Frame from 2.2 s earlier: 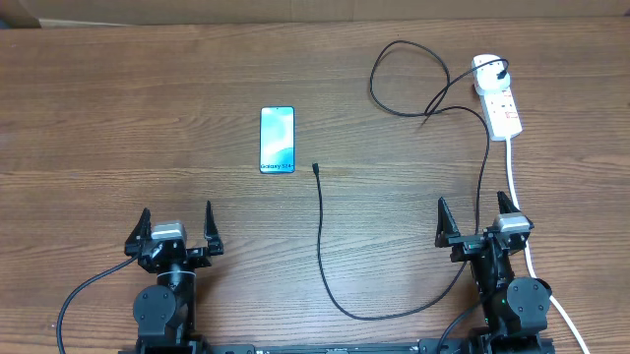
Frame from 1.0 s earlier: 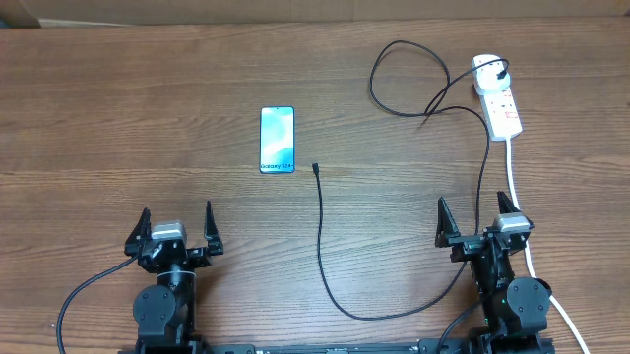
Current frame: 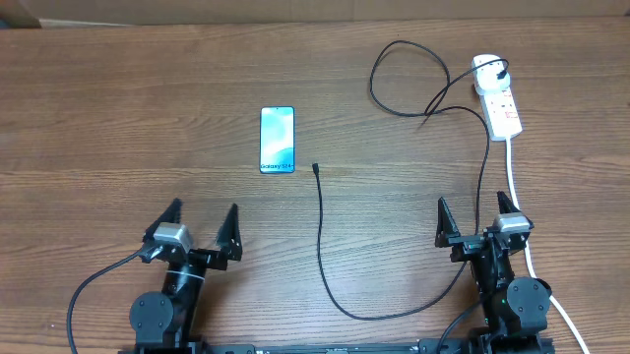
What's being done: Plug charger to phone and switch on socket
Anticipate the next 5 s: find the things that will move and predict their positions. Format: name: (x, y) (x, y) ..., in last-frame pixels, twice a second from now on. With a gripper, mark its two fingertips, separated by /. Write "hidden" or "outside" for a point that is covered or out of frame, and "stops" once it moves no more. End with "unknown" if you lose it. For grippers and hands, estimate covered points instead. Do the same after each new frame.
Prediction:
robot's left gripper: (180, 200)/(230, 205) (182, 189)/(230, 211) (130, 157)/(196, 173) (188, 110)/(240, 111) (206, 133)/(257, 116) (238, 130)/(286, 117) (248, 133)/(293, 128) (256, 146)/(298, 145) (258, 141)/(300, 141) (256, 142)/(298, 141) (253, 140)/(295, 139)

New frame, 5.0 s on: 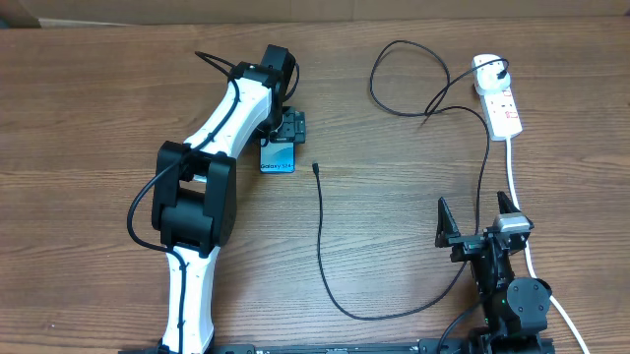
blue-screen smartphone: (278, 140) (278, 140) (278, 140) (278, 140) (278, 140) (278, 140) (278, 141) (284, 143) (294, 142) (308, 128) (312, 120)
robot's left gripper: (253, 140)/(295, 139) (256, 143)/(297, 141) (262, 142)/(293, 140) (262, 142)/(292, 140) (260, 142)/(294, 140) (263, 142)/(292, 141) (265, 143)/(293, 141) (269, 147)/(296, 144) (285, 150)/(307, 138) (303, 137)/(314, 115) (314, 128)/(317, 100)

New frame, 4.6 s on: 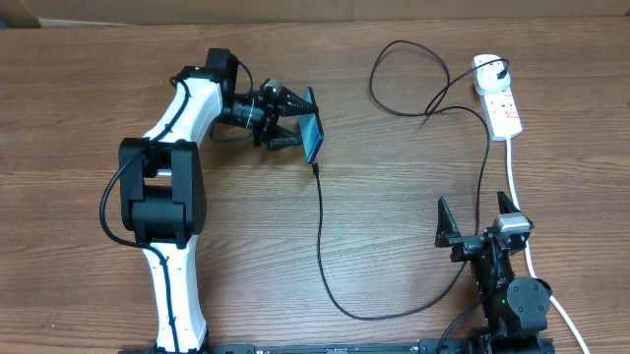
blue-screen smartphone: (311, 125) (313, 118) (314, 112) (312, 101) (302, 89) (294, 85) (293, 85) (293, 85) (293, 85) (288, 91) (284, 112)
robot's left gripper: (306, 136)/(315, 112) (314, 127)/(317, 98) (315, 129)/(316, 98) (313, 112)/(314, 80) (298, 101)/(297, 67) (292, 100)/(290, 63) (292, 100)/(290, 62) (291, 100)/(290, 62) (291, 100)/(290, 62) (287, 104)/(290, 70) (273, 125)/(288, 97)

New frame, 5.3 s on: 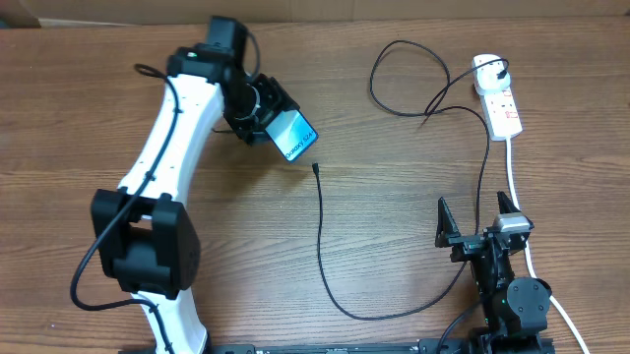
blue-screen smartphone: (283, 126) (275, 127) (266, 127) (256, 126) (245, 125) (243, 126) (243, 128) (238, 126) (203, 129) (198, 131) (198, 131)
robot's left gripper: (272, 133)/(294, 111) (258, 130)/(285, 114) (251, 127)/(280, 115) (224, 125)/(251, 111) (224, 126)/(251, 112) (223, 129)/(251, 115) (225, 130)/(253, 116) (225, 128)/(252, 114) (185, 135)/(210, 117) stops
robot's right gripper: (443, 201)/(497, 194) (443, 201)/(497, 194) (401, 248)/(445, 201) (426, 278)/(480, 218) (425, 183)/(472, 133) (379, 129)/(396, 129) (333, 135)/(373, 150) (321, 135)/(363, 145) (310, 158)/(349, 162) (307, 169)/(336, 169) (309, 170)/(334, 170)

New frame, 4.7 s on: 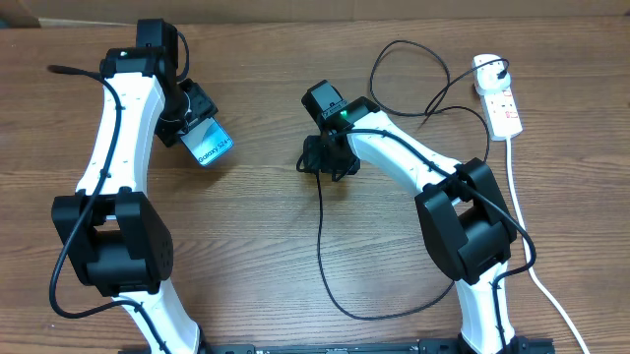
blue-screen smartphone: (198, 131) (198, 131) (201, 131) (231, 124) (241, 120) (247, 115) (249, 110) stops
robot's left gripper: (184, 137)/(208, 118) (184, 137)/(208, 118) (188, 137)/(212, 118) (225, 134)/(243, 108) (237, 130)/(251, 102) (246, 129)/(255, 99) (251, 125)/(258, 93) stops
robot's right gripper: (310, 169)/(334, 169) (306, 175)/(330, 174) (309, 160)/(351, 164) (280, 121)/(315, 135) (270, 115)/(302, 133) (272, 107)/(299, 129) (270, 105)/(295, 126) (269, 112)/(289, 125) (272, 113)/(288, 123) (274, 109)/(286, 115) (274, 112)/(283, 116)

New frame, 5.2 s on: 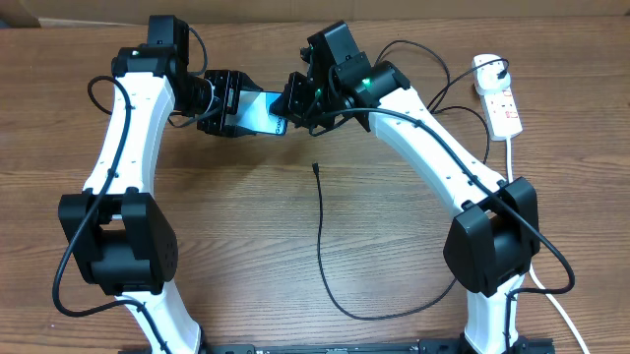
blue-screen smartphone: (253, 111) (256, 112) (271, 100) (295, 77) (290, 53) (289, 43) (284, 40) (280, 36) (275, 34) stops
robot's left gripper: (255, 127)/(260, 96) (258, 123)/(262, 97) (256, 125)/(265, 76) (254, 107)/(272, 64) (267, 81)/(284, 45) (272, 70)/(284, 31) (272, 66)/(275, 34) (270, 53)/(271, 30) (269, 45)/(270, 21) (268, 40)/(268, 20) (268, 40)/(268, 20)
robot's right gripper: (276, 113)/(280, 115) (281, 114)/(281, 114) (287, 110)/(287, 110) (317, 79)/(317, 79) (312, 55)/(312, 55) (308, 48)/(308, 48) (306, 44)/(307, 44) (298, 43)/(298, 43) (288, 37)/(288, 37) (280, 42)/(280, 42) (283, 40)/(283, 40)

